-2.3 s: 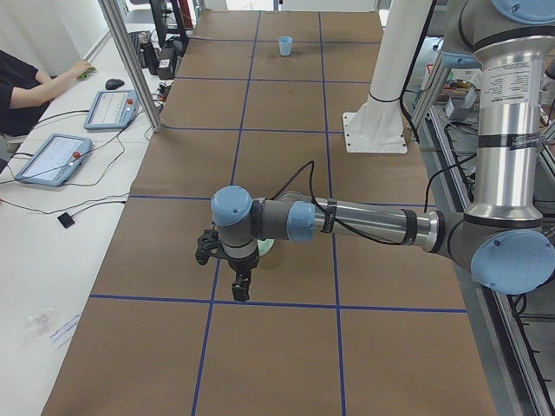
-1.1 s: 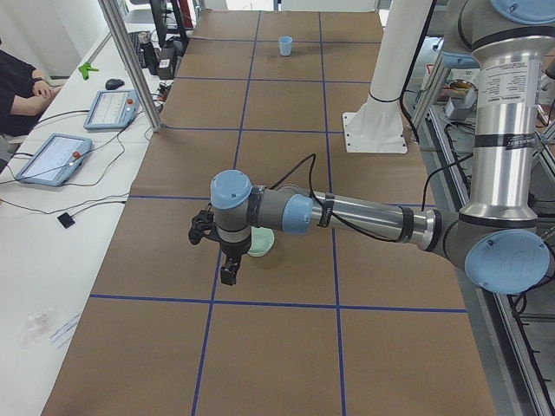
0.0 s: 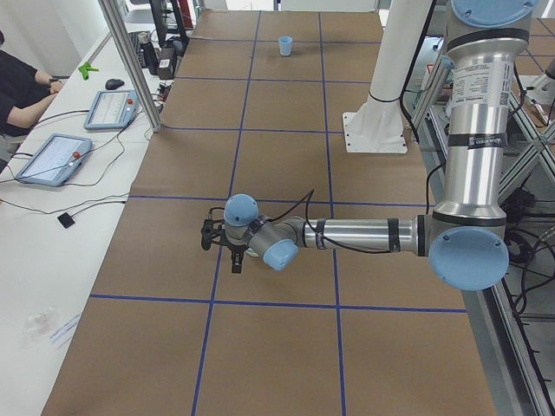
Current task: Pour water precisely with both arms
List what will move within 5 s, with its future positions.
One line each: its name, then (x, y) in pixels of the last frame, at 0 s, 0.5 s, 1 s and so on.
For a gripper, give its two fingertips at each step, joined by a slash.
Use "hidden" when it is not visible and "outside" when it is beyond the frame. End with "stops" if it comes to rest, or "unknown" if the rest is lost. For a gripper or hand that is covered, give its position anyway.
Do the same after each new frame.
pale green bowl: (258, 242) (258, 242) (258, 242) (257, 241) (254, 212) (251, 177) (252, 153) (253, 129) (254, 123) stops
robot's left gripper: (236, 267)/(239, 242) (247, 265)/(250, 240) (254, 262)/(257, 239) (257, 259)/(258, 251) (258, 241)/(258, 240) (250, 179)/(250, 178) (253, 126)/(253, 126) (260, 128)/(259, 128) (261, 130)/(261, 130) (263, 132)/(263, 132) (263, 135)/(259, 126)

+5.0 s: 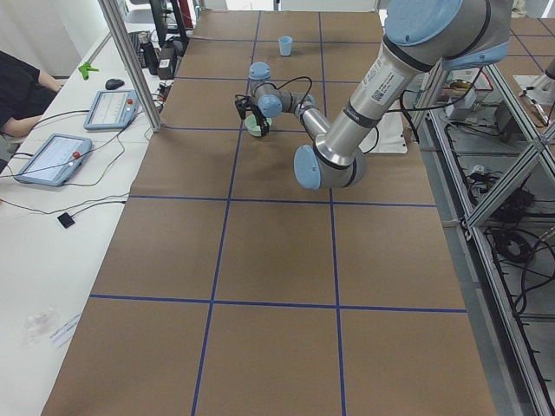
robot's left gripper: (263, 135)/(260, 127) (254, 119)/(247, 104) (253, 110)/(246, 94) (254, 116)/(247, 100) (253, 120)/(246, 104) stops
robot's right gripper: (279, 4)/outside (276, 2)/outside (279, 2)/outside (290, 13)/(293, 5) (291, 17)/(295, 9) (294, 21)/(299, 13) (296, 33)/(301, 24) (298, 42)/(303, 32) (297, 47)/(302, 38) (293, 52)/(299, 43) (290, 51)/(296, 42)

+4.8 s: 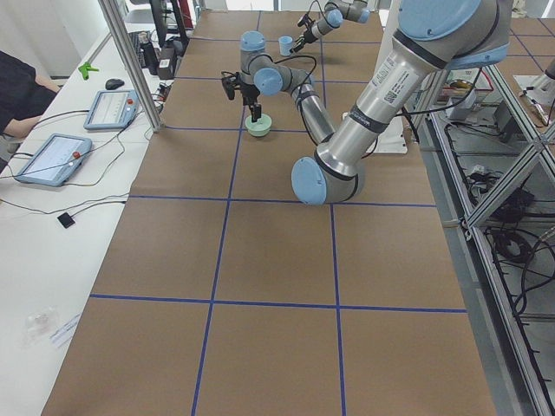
light blue cup: (285, 46) (285, 46) (285, 46) (285, 46) (285, 46) (285, 46) (285, 46) (285, 45) (283, 44) (275, 37) (268, 30)
robot's right gripper: (291, 52)/(296, 43) (289, 51)/(294, 42) (288, 52)/(293, 43) (288, 54)/(293, 45) (287, 54)/(292, 44) (286, 53)/(291, 44) (284, 54)/(289, 44) (281, 54)/(287, 45) (280, 53)/(286, 44) (276, 47)/(281, 40) (267, 37)/(270, 29)

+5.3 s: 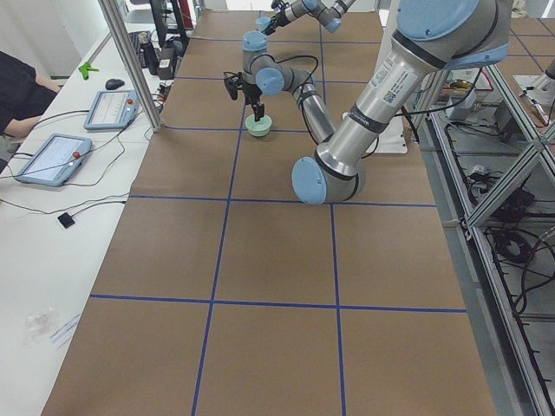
light blue cup: (264, 26) (254, 24) (245, 24) (245, 39) hidden hidden hidden hidden hidden hidden hidden
robot's left gripper: (257, 122)/(249, 106) (259, 126)/(252, 110) (262, 141)/(257, 124) (262, 154)/(260, 137) (259, 161)/(258, 143) (257, 163)/(256, 145) (257, 164)/(256, 146) (257, 165)/(256, 148) (255, 170)/(255, 153) stops
robot's right gripper: (262, 35)/(264, 28) (250, 32)/(251, 25) (245, 35)/(243, 29) (248, 50)/(241, 45) (248, 73)/(240, 67) (260, 93)/(251, 85) (270, 102)/(260, 95) (276, 105)/(266, 98) (275, 111)/(265, 104) stops

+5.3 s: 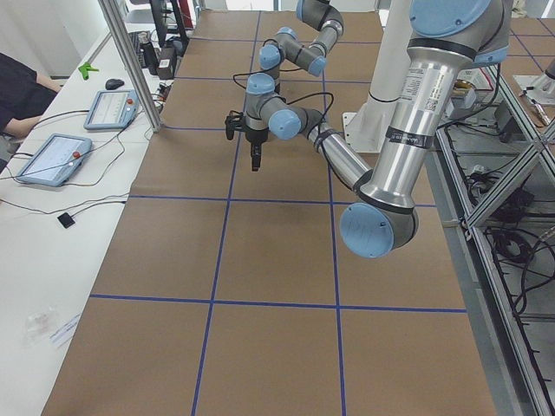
light blue cup: hidden hidden hidden (239, 51) (248, 33) (256, 27) (264, 36) (268, 41) stops
robot's right gripper: (278, 111)/(268, 104) (275, 106)/(264, 98) (251, 86)/(242, 78) (237, 62)/(235, 51) (241, 36)/(245, 28) (254, 36)/(260, 29) (261, 46)/(267, 39) (263, 49)/(268, 43) stops

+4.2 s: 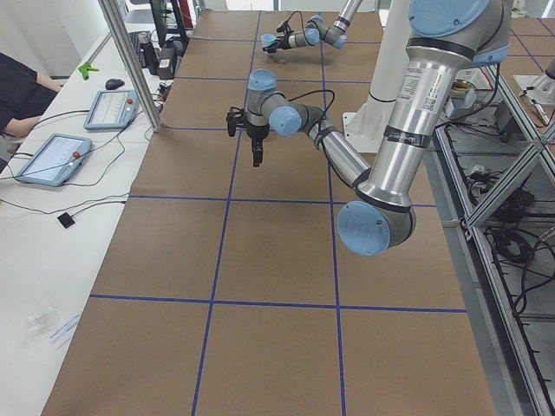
robot's left gripper: (256, 166)/(254, 149) (256, 166)/(254, 149) (256, 167)/(254, 149) (256, 166)/(254, 149) (256, 166)/(254, 148) (255, 160)/(253, 142) (266, 130)/(263, 112) (267, 126)/(263, 110) (260, 133)/(257, 117) (261, 138)/(257, 124) (263, 137)/(261, 130)
robot's right gripper: (264, 50)/(269, 43) (264, 50)/(270, 42) (265, 49)/(271, 40) (266, 46)/(272, 38) (272, 38)/(277, 30) (272, 30)/(276, 19) (268, 14)/(270, 3) (268, 5)/outside outside stops

